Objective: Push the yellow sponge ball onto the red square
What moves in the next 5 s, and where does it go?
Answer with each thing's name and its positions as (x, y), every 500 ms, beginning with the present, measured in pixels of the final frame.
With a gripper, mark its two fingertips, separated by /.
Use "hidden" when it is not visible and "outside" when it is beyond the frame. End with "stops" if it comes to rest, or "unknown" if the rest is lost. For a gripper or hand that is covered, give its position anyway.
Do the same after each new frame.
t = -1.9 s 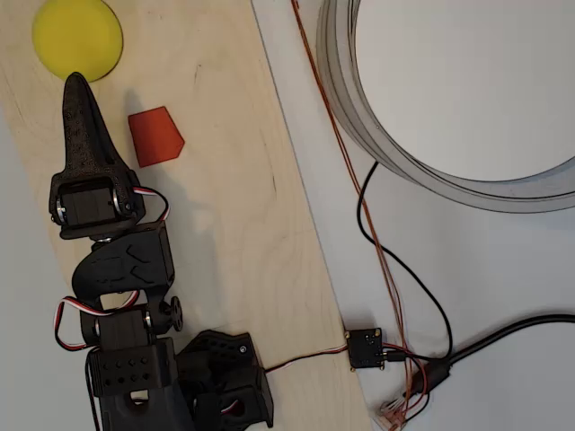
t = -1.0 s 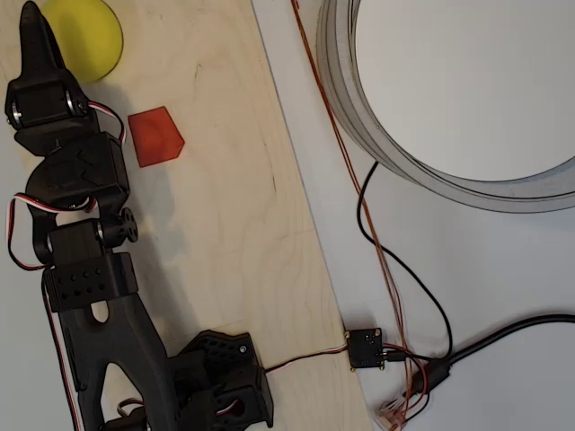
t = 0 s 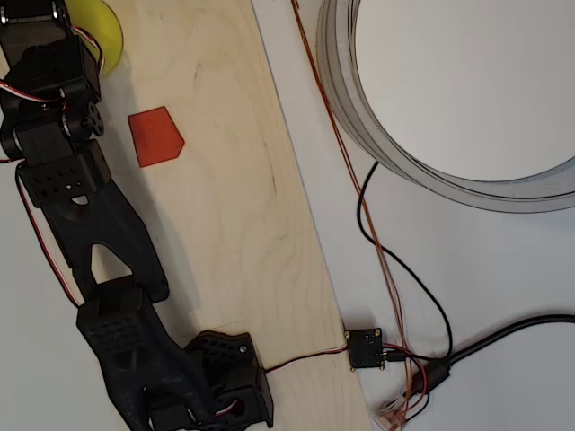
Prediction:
yellow sponge ball: (77, 38) (77, 38) (76, 33) (76, 29) (80, 42) (86, 69) (95, 105) (103, 139) (106, 149) stops
gripper: outside outside outside outside (78, 14)/outside (88, 47)/(91, 22) (100, 90)/(105, 67) (108, 127)/(114, 105) (109, 135)/(115, 114) (101, 122)/(106, 101) (76, 118)/(81, 95)

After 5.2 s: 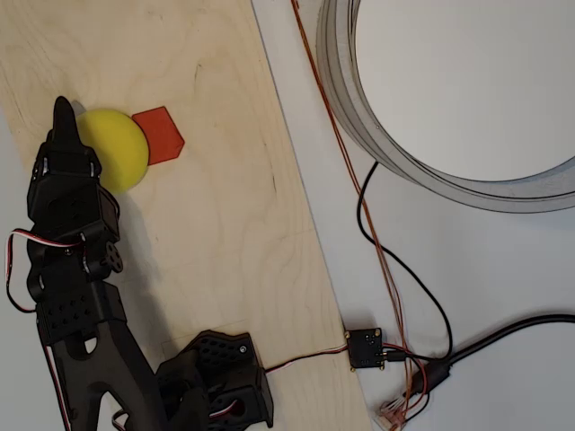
yellow sponge ball: (106, 150) (109, 149) (115, 147) (124, 144) (137, 139) (149, 135) (150, 134) (148, 134) stops
gripper: (49, 128)/(55, 105) (48, 154)/(56, 131) (63, 162)/(70, 140) (81, 148)/(89, 127) (92, 137)/(101, 116) (107, 131)/(116, 110) (111, 128)/(119, 108) (78, 118)/(87, 99) (95, 72)/(96, 59) (76, 55)/(66, 46) (65, 56)/(28, 41)

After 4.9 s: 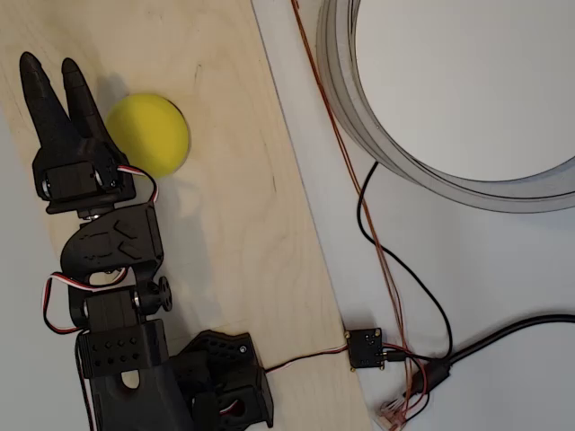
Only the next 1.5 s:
gripper: (66, 56)/(31, 41) (80, 40)/(79, 40) (50, 51)/(9, 42) (32, 54)/(27, 53)

